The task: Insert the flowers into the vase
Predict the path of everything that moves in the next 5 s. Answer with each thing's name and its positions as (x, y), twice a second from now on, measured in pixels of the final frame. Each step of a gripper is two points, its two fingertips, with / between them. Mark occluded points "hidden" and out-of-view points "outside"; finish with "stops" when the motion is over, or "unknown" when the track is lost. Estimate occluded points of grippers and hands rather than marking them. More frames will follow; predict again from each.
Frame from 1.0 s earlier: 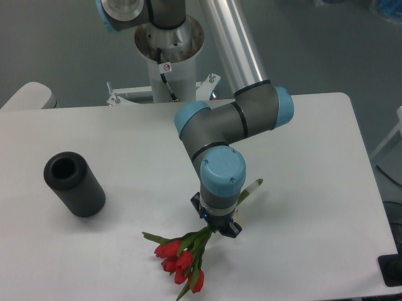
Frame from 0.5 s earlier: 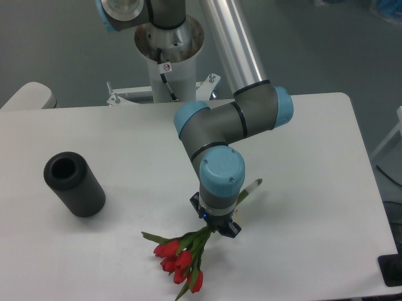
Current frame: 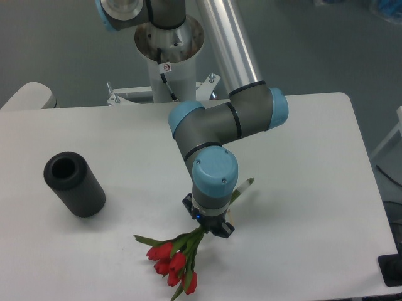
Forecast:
red tulip bouquet: (188, 246) (159, 252) (117, 262) (64, 256) (37, 222) (15, 193) (12, 179) (10, 166) (11, 162) (14, 163) (17, 163)
gripper: (206, 228)/(205, 227) (178, 232)/(178, 232) (138, 243)/(138, 243) (96, 240)/(96, 240) (50, 215)/(50, 215) (25, 185)/(24, 185) (20, 166)/(20, 166) (5, 162)/(5, 160) (10, 170)/(9, 168) (17, 170)/(16, 168) (27, 169)/(25, 166)

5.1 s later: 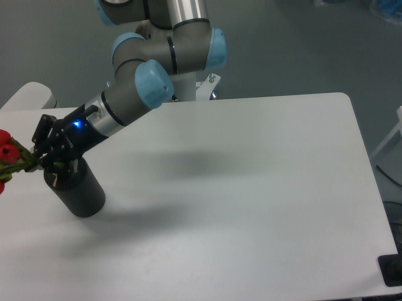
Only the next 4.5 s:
red tulip bouquet: (18, 163) (27, 167) (36, 170) (41, 170) stops
gripper: (27, 169)/(26, 166) (33, 172)/(29, 164) (47, 178)/(41, 163) (78, 187)/(64, 155) (98, 189)/(80, 156) (145, 206)/(121, 174) (203, 238)/(175, 210) (237, 245)/(207, 220) (247, 243)/(217, 217) (250, 237)/(225, 209)

